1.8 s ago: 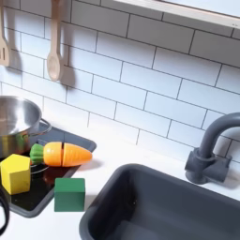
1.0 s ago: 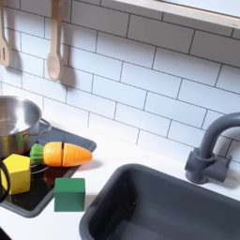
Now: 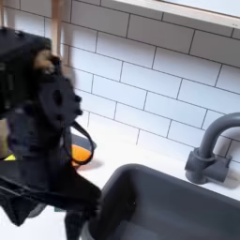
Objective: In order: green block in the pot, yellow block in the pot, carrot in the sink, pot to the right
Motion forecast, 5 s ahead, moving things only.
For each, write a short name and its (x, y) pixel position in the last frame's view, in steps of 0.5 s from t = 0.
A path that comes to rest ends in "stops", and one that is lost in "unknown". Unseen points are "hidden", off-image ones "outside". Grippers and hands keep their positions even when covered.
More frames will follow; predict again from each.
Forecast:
gripper: (47, 220) (50, 207) (47, 191) (77, 187) (78, 186) (69, 183) (69, 182) (56, 182) (53, 183) (64, 185) (64, 186)

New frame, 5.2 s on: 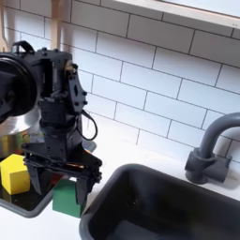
green block: (70, 198) (70, 198) (67, 197) (67, 196) (66, 189) (57, 168) (37, 126) (19, 112) (0, 105) (10, 105) (19, 105)
gripper: (64, 188) (64, 189) (65, 196) (68, 200) (69, 197) (63, 173) (42, 129) (19, 111) outside outside (22, 103)

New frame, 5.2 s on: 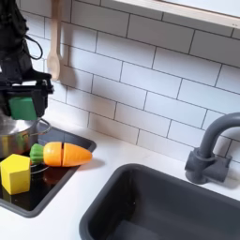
green block: (23, 105) (11, 102) (2, 111) (0, 135) (0, 135) (0, 135) (0, 135) (0, 135) hidden hidden hidden
gripper: (25, 106) (10, 101) (2, 103) (1, 98) (12, 101) (15, 119) (11, 131) (13, 141) (13, 157) (12, 162) (8, 167)

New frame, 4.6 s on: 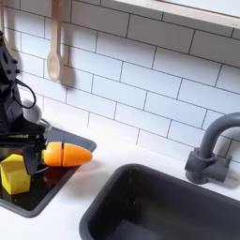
yellow pentagonal block: (15, 174) (15, 174) (15, 174) (17, 174) (18, 174) (18, 174) (18, 175) (18, 175) (19, 174) (21, 174) (23, 174)
gripper: (12, 162) (6, 172) (4, 172) (8, 168) (17, 172) (18, 174) (14, 175) (13, 185) (17, 187) (18, 188) (19, 179)

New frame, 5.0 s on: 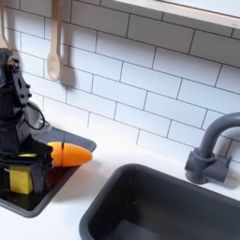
yellow pentagonal block: (23, 174) (22, 174) (22, 174) (21, 174) (20, 174) (18, 172) (18, 172) (18, 173) (18, 173) (18, 172) (18, 166)
gripper: (19, 179) (19, 176) (13, 175) (13, 175) (17, 174) (9, 171) (13, 173) (18, 175) (18, 178) (17, 179) (18, 175)

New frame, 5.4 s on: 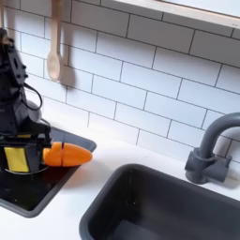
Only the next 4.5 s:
yellow pentagonal block: (18, 153) (10, 138) (4, 122) (0, 117) (0, 115) (0, 109) (0, 104) (0, 101) hidden hidden
gripper: (16, 161) (8, 145) (2, 128) (1, 127) outside outside outside outside outside outside

